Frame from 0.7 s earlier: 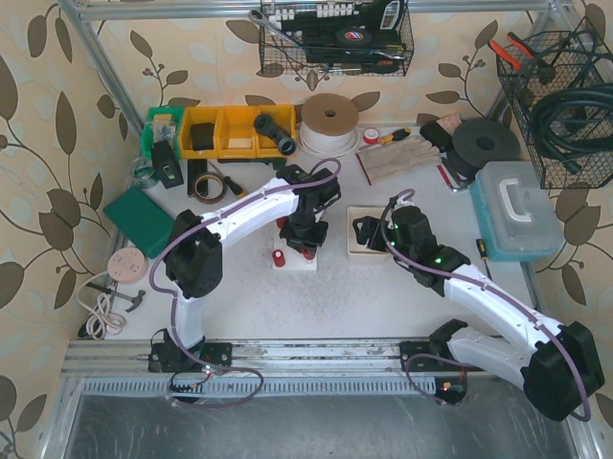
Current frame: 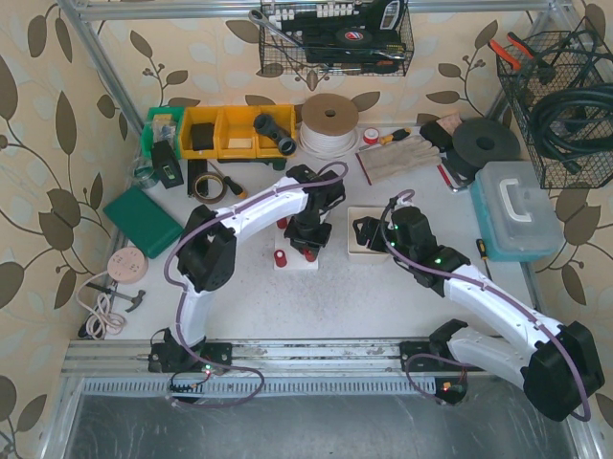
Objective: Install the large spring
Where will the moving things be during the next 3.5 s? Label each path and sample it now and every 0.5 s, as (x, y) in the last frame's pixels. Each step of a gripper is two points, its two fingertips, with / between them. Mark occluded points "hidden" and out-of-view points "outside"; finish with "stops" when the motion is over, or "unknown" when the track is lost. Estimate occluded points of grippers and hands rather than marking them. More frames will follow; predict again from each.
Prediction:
robot's left gripper: (305, 254)/(316, 257) (306, 257)/(316, 260) (299, 255)/(323, 262) (295, 223)/(323, 230) (186, 204)/(219, 201) (182, 221)/(211, 222) (172, 219)/(201, 217) (173, 219)/(203, 216)
robot's right gripper: (355, 223)/(382, 229) (356, 223)/(382, 229) (355, 222)/(383, 229) (376, 206)/(412, 213) (432, 210)/(473, 219) (438, 217)/(475, 225) (411, 210)/(447, 208) (410, 208)/(446, 206)

